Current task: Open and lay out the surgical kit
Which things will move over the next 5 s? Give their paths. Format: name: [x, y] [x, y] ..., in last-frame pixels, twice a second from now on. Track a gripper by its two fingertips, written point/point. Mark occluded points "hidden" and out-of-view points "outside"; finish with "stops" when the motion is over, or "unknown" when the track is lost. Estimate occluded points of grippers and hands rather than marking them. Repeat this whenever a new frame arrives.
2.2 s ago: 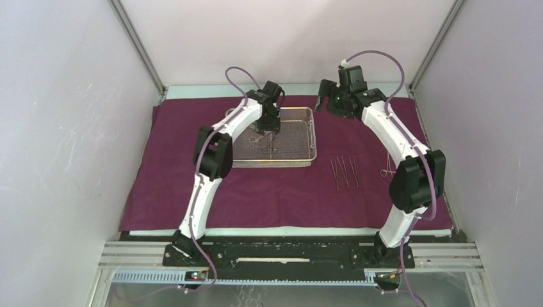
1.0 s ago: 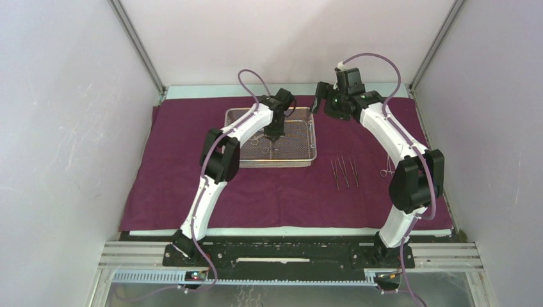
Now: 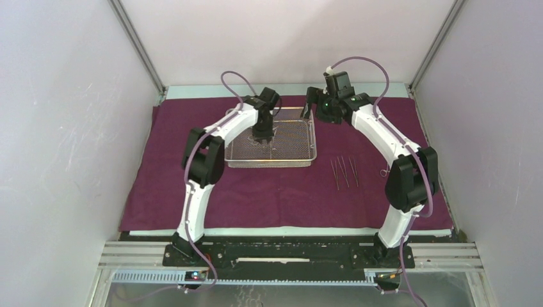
right gripper: [302, 119]/[319, 120] [294, 124]/[312, 125] [292, 127]/[309, 127] [290, 128]/[307, 128] [288, 128]/[306, 129] [287, 129]/[304, 129] [284, 128]/[300, 129] [279, 132]/[294, 134] [276, 142]/[288, 145] [277, 141]/[287, 146] [278, 135]/[285, 143]

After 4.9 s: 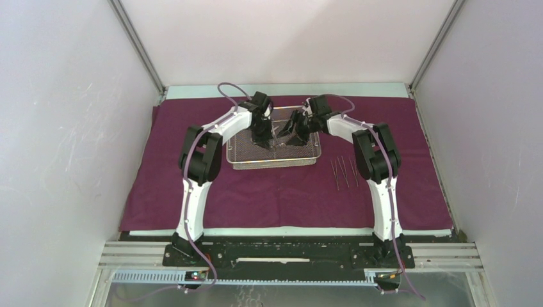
steel hemostat clamp: [277, 138] [274, 136] [273, 135] [273, 135] [272, 133] [271, 129] [271, 123] [273, 120] [276, 119] [278, 120] [280, 122]
left gripper: [267, 149]/[271, 148] [267, 149]/[271, 148] [268, 150]/[272, 148] [270, 150]/[273, 148] [268, 144]/[271, 142] [262, 132]/[267, 127] [269, 121]/[273, 111] [273, 108]/[275, 104] [274, 106]/[276, 101] [276, 105]/[279, 102] [279, 111]/[282, 106]
right gripper: [278, 136]/[285, 144] [275, 129]/[281, 138] [269, 134]/[272, 139] [270, 137]/[273, 140] [273, 136]/[275, 137] [275, 130]/[277, 132] [275, 121]/[277, 123] [277, 117]/[279, 120] [277, 116]/[281, 121] [278, 118]/[281, 125] [278, 120]/[282, 126]

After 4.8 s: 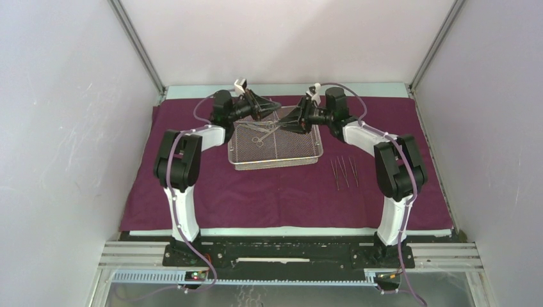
steel hemostat clamp: [279, 121] [282, 124] [285, 129] [288, 132] [290, 133] [296, 133] [326, 141] [372, 153] [392, 160] [398, 160] [404, 162]
left gripper: [278, 108]/[282, 104] [280, 117]/[282, 111] [280, 123]/[282, 115] [281, 126]/[283, 118] [282, 126]/[284, 117] [284, 125]/[287, 113] [279, 131]/[290, 120] [274, 155]/[284, 149] [270, 164]/[280, 160] [266, 164]/[276, 159] [263, 164]/[272, 158]
right gripper: [277, 121]/[280, 127] [280, 118]/[285, 122] [282, 123]/[287, 125] [283, 130]/[288, 132] [286, 132]/[291, 134] [292, 135]/[297, 136] [321, 140]/[326, 142] [369, 152]/[374, 154] [389, 159]/[394, 160] [394, 160]/[399, 161] [399, 160]/[404, 162]

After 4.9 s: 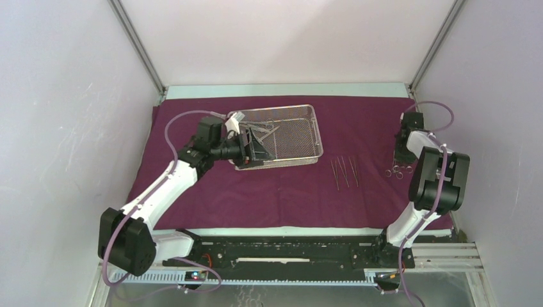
left gripper: [263, 164]/[272, 158] [263, 163]/[272, 157] [263, 162]/[272, 155] [260, 161]/[269, 153] [249, 150]/[262, 141] [238, 126]/[256, 119] [242, 132]/[260, 128] [244, 136]/[262, 134] [246, 137]/[263, 136] [249, 138]/[263, 139] [254, 139]/[262, 140]
right gripper: [399, 160]/[404, 162] [400, 161]/[405, 162] [400, 161]/[407, 163] [388, 140]/[401, 142] [356, 122]/[373, 124] [328, 128]/[346, 129] [307, 132]/[324, 131] [296, 134]/[312, 132] stops

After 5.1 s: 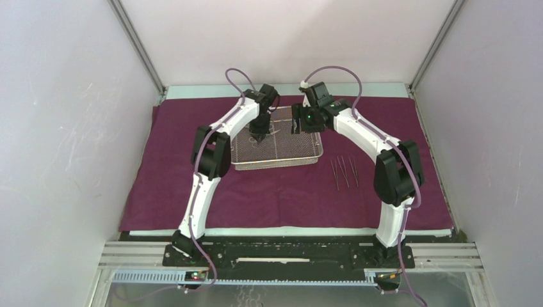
steel surgical scissors: [263, 137] [263, 137] [263, 137] [269, 138] [275, 139] [275, 141] [276, 143] [278, 144] [282, 143] [286, 143] [292, 142]
left gripper: [255, 140]/[262, 141] [252, 136]/[265, 137] [249, 132]/[266, 134] [260, 141]/[270, 141] [269, 148]/[272, 147] [261, 148]/[266, 147] stops
right gripper: [294, 133]/[311, 132] [294, 134]/[310, 133] [293, 134]/[310, 133] [293, 134]/[310, 133] [291, 134]/[307, 133] [279, 134]/[293, 133] [271, 134]/[281, 134] [275, 142]/[283, 142] [278, 142]/[284, 142] [281, 142]/[286, 142] [287, 141]/[292, 141]

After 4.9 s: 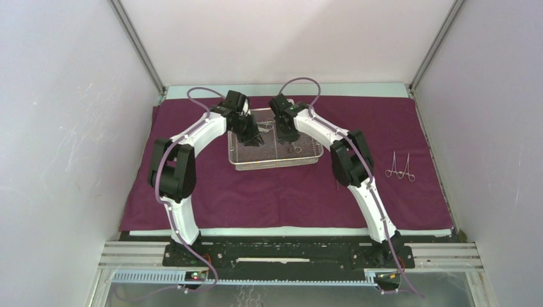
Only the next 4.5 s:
left gripper: [258, 146]/[264, 143] [259, 145]/[264, 143] [260, 145]/[266, 143] [259, 146]/[266, 142] [255, 144]/[267, 138] [252, 143]/[269, 134] [252, 142]/[273, 131] [260, 145]/[277, 134] [261, 148]/[276, 138] [255, 148]/[270, 137]

